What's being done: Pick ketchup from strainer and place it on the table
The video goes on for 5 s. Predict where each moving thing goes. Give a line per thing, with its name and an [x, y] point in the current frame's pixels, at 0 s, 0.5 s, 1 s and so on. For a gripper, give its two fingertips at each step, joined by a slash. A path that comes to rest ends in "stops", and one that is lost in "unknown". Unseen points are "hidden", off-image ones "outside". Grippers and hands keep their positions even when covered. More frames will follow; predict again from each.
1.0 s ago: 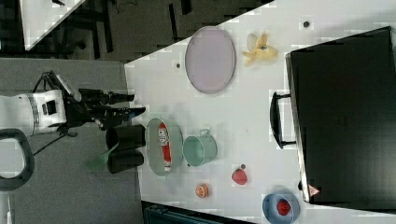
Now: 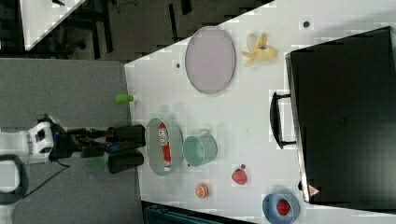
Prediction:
red ketchup bottle: [165, 144] [165, 144] [165, 144] [165, 144] [165, 144] [164, 145] [155, 140] [134, 126] [152, 118] [210, 116] [232, 121]
black robot gripper: [114, 132]/[129, 145] [117, 143]/[126, 150] [129, 148]/[135, 150] [148, 146]/[154, 148] [162, 148]/[167, 150] [163, 149]/[168, 151] [153, 144]/[160, 146] [133, 132]/[142, 134] [148, 125]/[159, 129] [202, 124]/[215, 130] [224, 128]/[237, 134]

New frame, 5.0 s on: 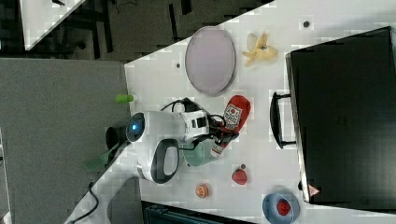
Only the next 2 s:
black robot gripper: [225, 128]/[238, 134] [225, 126]/[239, 138] [197, 121]/[209, 139] [147, 114]/[156, 138] [113, 109]/[119, 137]

